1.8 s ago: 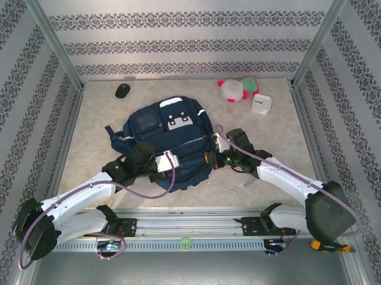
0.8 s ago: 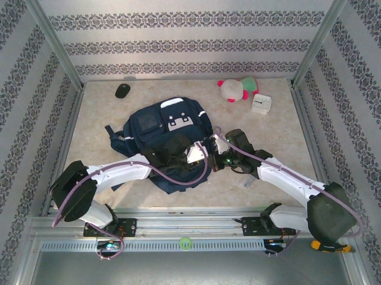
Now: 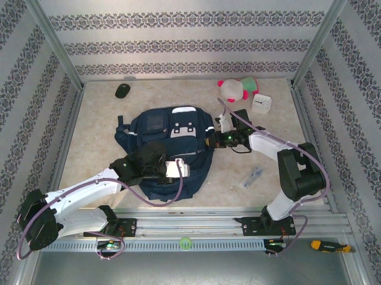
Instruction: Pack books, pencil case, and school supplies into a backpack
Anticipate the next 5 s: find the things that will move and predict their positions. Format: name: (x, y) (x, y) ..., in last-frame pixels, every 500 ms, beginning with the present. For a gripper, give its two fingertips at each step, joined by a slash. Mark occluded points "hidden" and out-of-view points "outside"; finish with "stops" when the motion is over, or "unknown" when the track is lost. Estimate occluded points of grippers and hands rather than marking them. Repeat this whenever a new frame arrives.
robot's left gripper: (184, 172)/(184, 173) (177, 155)/(184, 172) (139, 158)/(154, 156) (138, 156)/(151, 151) (141, 145)/(153, 140) stops
robot's right gripper: (209, 140)/(209, 140) (219, 131)/(226, 131) (201, 163)/(207, 163) (203, 164)/(210, 164) (205, 150)/(212, 146) (198, 154)/(203, 151) (202, 159)/(206, 157) (206, 160)/(208, 159) (205, 161)/(205, 161) (203, 166)/(207, 163) (204, 163)/(204, 163)

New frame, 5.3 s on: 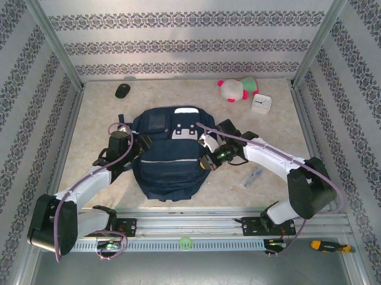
navy blue backpack: (171, 152) (171, 152) (170, 152) (170, 152) (170, 151) (171, 150) (171, 149) (170, 149) (173, 149) (181, 149) (186, 149)
robot's left gripper: (141, 145)/(150, 139) (160, 141)/(170, 152) (187, 154)/(190, 169) (191, 156)/(193, 173) (195, 161)/(195, 162) (199, 155)/(201, 157) (181, 147)/(192, 154) (140, 170)/(150, 167) (154, 172)/(155, 171) (158, 167)/(159, 166) (152, 157)/(153, 157)
robot's right gripper: (202, 164)/(202, 164) (201, 165)/(201, 165) (202, 164)/(202, 164) (203, 164)/(203, 164) (204, 162)/(204, 162) (206, 161)/(206, 161) (203, 158)/(203, 158) (203, 162)/(203, 162) (196, 168)/(196, 168) (189, 174)/(189, 174) (194, 163)/(200, 159)

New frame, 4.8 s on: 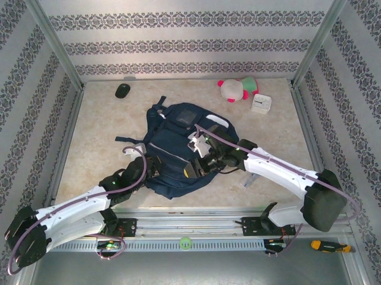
robot's left gripper: (157, 160)/(159, 159) (147, 158)/(148, 158) (150, 162)/(152, 162) (151, 156)/(158, 155) (165, 154)/(174, 156) (173, 161)/(182, 167) (164, 162)/(172, 165) (163, 170)/(171, 170) (169, 168)/(176, 170) (173, 167)/(173, 168) (160, 170)/(160, 170)
robot's right gripper: (185, 173)/(190, 171) (200, 163)/(204, 153) (198, 172)/(195, 161) (194, 162)/(194, 162) (187, 162)/(187, 162) (184, 163)/(184, 163) (183, 160)/(183, 160) (183, 161)/(183, 161) (182, 160)/(182, 160) (184, 158)/(184, 158) (194, 161)/(194, 161)

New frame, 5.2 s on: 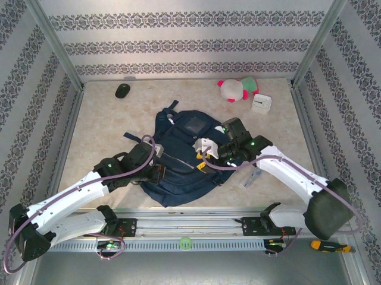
navy blue backpack: (187, 156) (190, 157) (187, 156) (188, 155) (190, 155) (194, 157) (198, 160) (199, 160) (199, 160) (202, 163) (203, 163)
robot's left gripper: (164, 172)/(164, 172) (172, 175)/(172, 175) (160, 167)/(160, 167) (161, 167)/(161, 167) (163, 167)/(163, 167) (154, 163)/(154, 163) (156, 163)/(156, 163) (154, 161)/(160, 164) (157, 160)/(163, 169) (170, 166)/(173, 178) (176, 170)/(176, 172)
robot's right gripper: (197, 167)/(197, 158) (180, 179)/(181, 167) (197, 166)/(197, 166) (194, 182)/(195, 169) (168, 176)/(173, 165) (186, 169)/(187, 168) (208, 171)/(208, 164) (191, 184)/(190, 171) (191, 166)/(191, 165) (196, 166)/(196, 165) (196, 165)/(196, 164)

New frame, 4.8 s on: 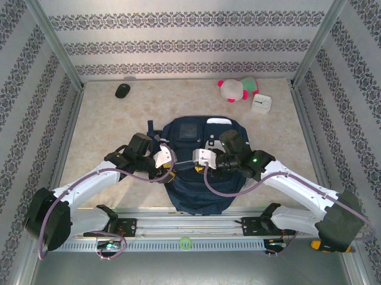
navy blue backpack: (202, 163) (203, 164) (212, 160) (198, 161) (189, 160) (185, 159) (183, 159) (181, 156) stops
robot's left gripper: (174, 167)/(176, 176) (174, 168)/(174, 168) (181, 155)/(181, 156) (150, 151)/(160, 159) (155, 152)/(164, 166) (169, 152)/(170, 153) (167, 150)/(172, 159) (180, 136)/(185, 150) (181, 140)/(181, 141) (180, 139)/(181, 140) (182, 135)/(183, 135)
robot's right gripper: (196, 167)/(196, 166) (199, 164)/(199, 163) (203, 162)/(203, 161) (189, 155)/(189, 154) (176, 153)/(175, 152) (185, 157)/(184, 148) (196, 149)/(196, 149) (192, 145)/(192, 144) (196, 135)/(202, 126) (233, 137)/(243, 139) (251, 164)/(266, 170)

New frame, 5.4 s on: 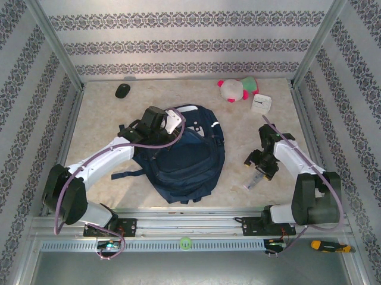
navy blue backpack: (180, 153) (180, 153) (180, 153) (180, 153) (180, 153) (177, 151) (177, 151) (177, 151) (177, 151) (175, 151) (173, 150)
small clear plastic stationery case: (255, 179) (255, 179) (257, 180) (244, 162) (211, 154) (186, 167) (184, 162) (182, 156) (179, 151) (176, 150) (173, 150)
robot's right gripper: (250, 166)/(263, 175) (249, 173)/(263, 183) (253, 177)/(261, 183) (241, 158)/(248, 161) (207, 158)/(212, 153) (184, 169)/(185, 160) (187, 156)/(186, 149) (187, 155)/(187, 140) (186, 153)/(191, 145) (187, 150)/(193, 150) (173, 143)/(179, 144)

